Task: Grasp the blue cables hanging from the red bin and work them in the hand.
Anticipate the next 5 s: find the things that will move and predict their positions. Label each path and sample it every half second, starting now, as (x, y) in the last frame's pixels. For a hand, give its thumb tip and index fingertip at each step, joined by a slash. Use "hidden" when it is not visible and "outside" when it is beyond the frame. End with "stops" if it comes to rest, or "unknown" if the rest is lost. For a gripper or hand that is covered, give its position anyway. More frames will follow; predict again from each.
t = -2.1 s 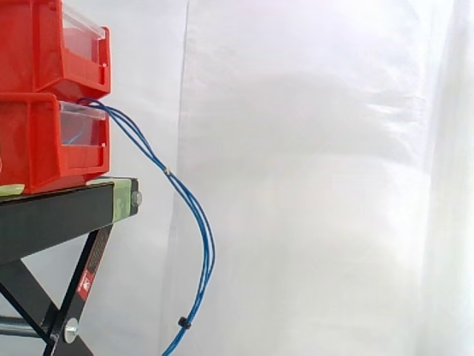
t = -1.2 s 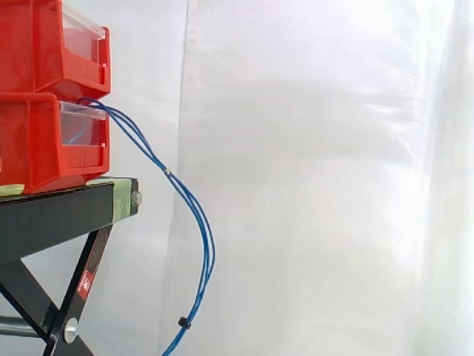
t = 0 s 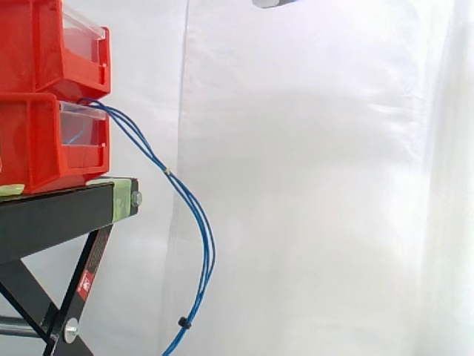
five-fingered robot hand: outside outside outside (416, 21)/(250, 152) (376, 70)/(243, 172) (345, 90)/(221, 181) (335, 78)/(222, 163) (323, 78)/(221, 156) (308, 80)/(212, 157) (284, 85)/(194, 160) (262, 93)/(177, 166)

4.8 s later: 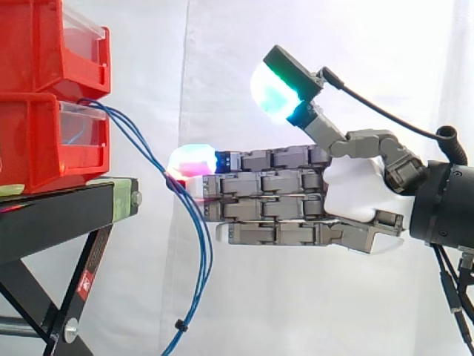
blue cable bundle: (196, 213) (196, 213) (187, 218) (190, 219) (198, 221) (201, 225) (203, 228) (206, 229) (229, 213) (249, 196) (265, 174)
five-fingered robot hand: (262, 91)/(176, 165) (262, 96)/(179, 168) (245, 117)/(163, 184) (229, 135)/(148, 200) (220, 147)/(138, 212) (215, 159)/(130, 223) (209, 173)/(123, 236) (203, 184)/(113, 248) (209, 141)/(110, 213) (217, 110)/(119, 194) (224, 92)/(149, 170)

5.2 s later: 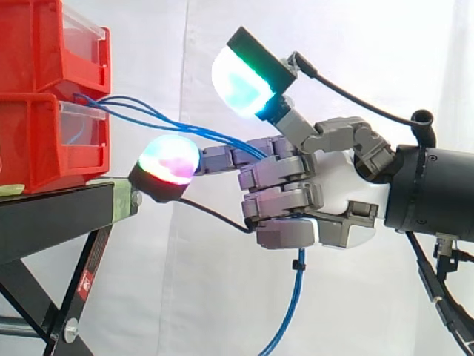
blue cable bundle: (272, 165) (275, 177) (278, 182) (284, 160) (293, 146) (296, 141) (294, 150) (287, 149) (282, 134) (282, 133) (284, 137)
five-fingered robot hand: (226, 85)/(164, 156) (226, 105)/(189, 168) (230, 110)/(192, 176) (237, 81)/(200, 146) (243, 68)/(209, 129) (246, 69)/(214, 127) (242, 82)/(210, 140) (237, 82)/(203, 140) (235, 65)/(200, 121) (234, 68)/(202, 122) (235, 76)/(205, 129)

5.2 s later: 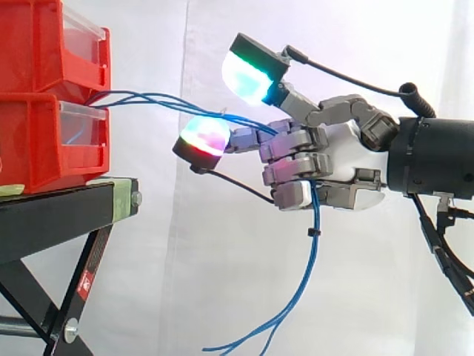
blue cable bundle: (285, 138) (287, 137) (289, 137) (291, 136) (287, 134) (284, 132) (276, 121) (266, 107) (263, 111) (261, 115) (260, 113)
five-fingered robot hand: (235, 79)/(206, 131) (235, 84)/(212, 131) (236, 88)/(218, 130) (236, 92)/(224, 129) (232, 95)/(221, 127) (227, 98)/(219, 124) (217, 90)/(208, 116) (201, 76)/(193, 104) (194, 80)/(185, 109) (188, 82)/(179, 112) (190, 77)/(181, 107)

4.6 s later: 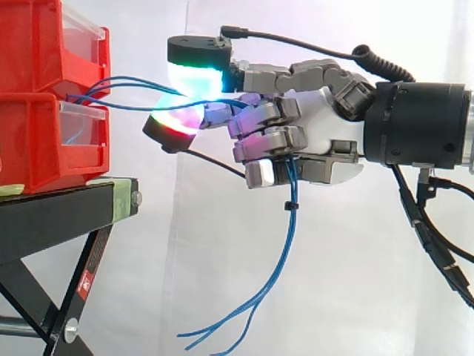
blue cable bundle: (261, 115) (259, 112) (257, 113) (256, 115) (255, 118) (255, 119) (254, 119) (254, 118) (254, 117) (255, 120) (255, 124)
five-fingered robot hand: (187, 82)/(178, 113) (190, 76)/(181, 106) (190, 76)/(182, 105) (191, 80)/(183, 107) (194, 84)/(184, 108) (196, 88)/(185, 109) (197, 89)/(185, 108) (199, 89)/(186, 107) (201, 81)/(187, 105) (197, 84)/(186, 108) (195, 98)/(184, 114)

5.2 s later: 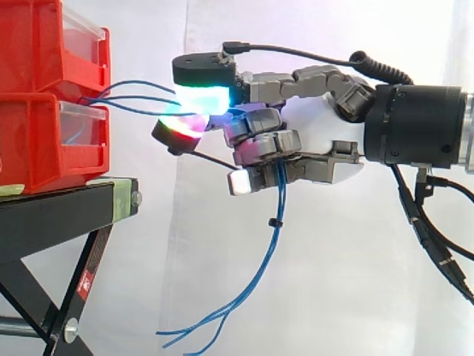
blue cable bundle: (256, 125) (256, 122) (256, 124) (255, 126) (254, 128) (253, 130) (254, 128) (252, 124) (249, 115) (242, 100) (244, 103)
five-fingered robot hand: (195, 102)/(184, 116) (196, 86)/(185, 113) (196, 93)/(184, 115) (195, 100)/(182, 117) (197, 107)/(181, 118) (200, 113)/(180, 118) (200, 110)/(180, 115) (198, 104)/(178, 109) (196, 94)/(175, 99) (188, 75)/(171, 83) (189, 77)/(172, 87)

